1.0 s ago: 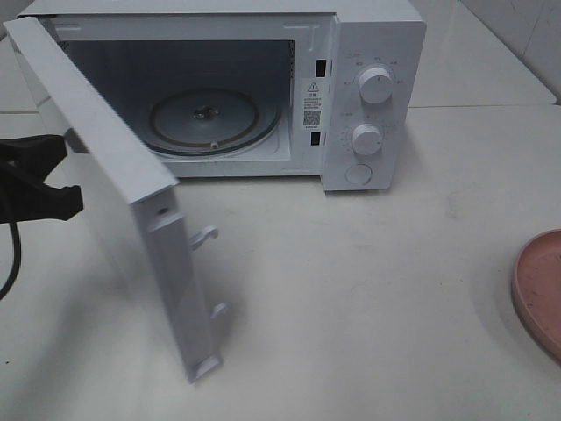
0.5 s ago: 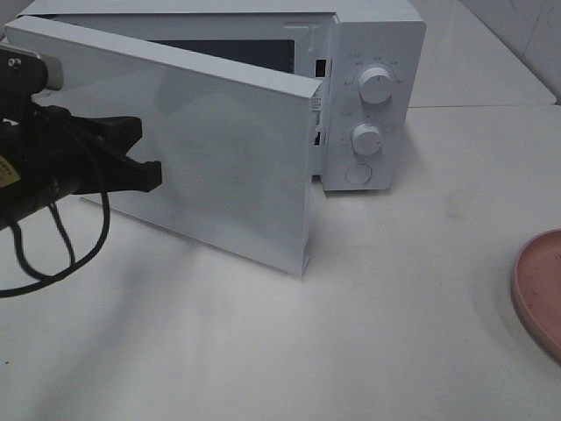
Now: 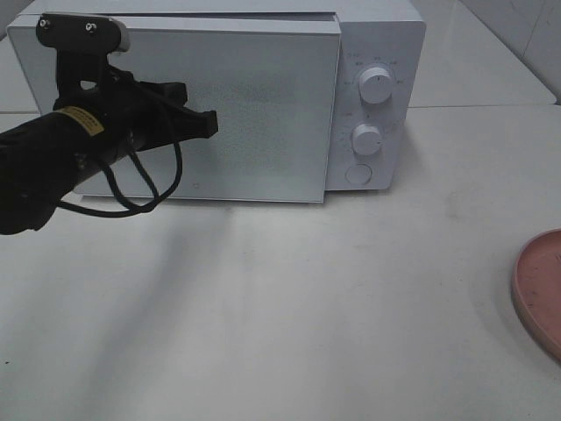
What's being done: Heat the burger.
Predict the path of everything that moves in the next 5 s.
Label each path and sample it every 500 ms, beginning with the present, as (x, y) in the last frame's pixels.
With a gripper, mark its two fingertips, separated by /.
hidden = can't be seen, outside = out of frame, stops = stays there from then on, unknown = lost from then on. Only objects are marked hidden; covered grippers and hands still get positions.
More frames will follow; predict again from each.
black robot gripper: (215, 123)/(185, 93) (253, 126)/(223, 98) (267, 142)/(238, 115) (261, 218)/(247, 188) (231, 267)/(222, 232) (188, 268)/(179, 229) outside outside outside outside outside

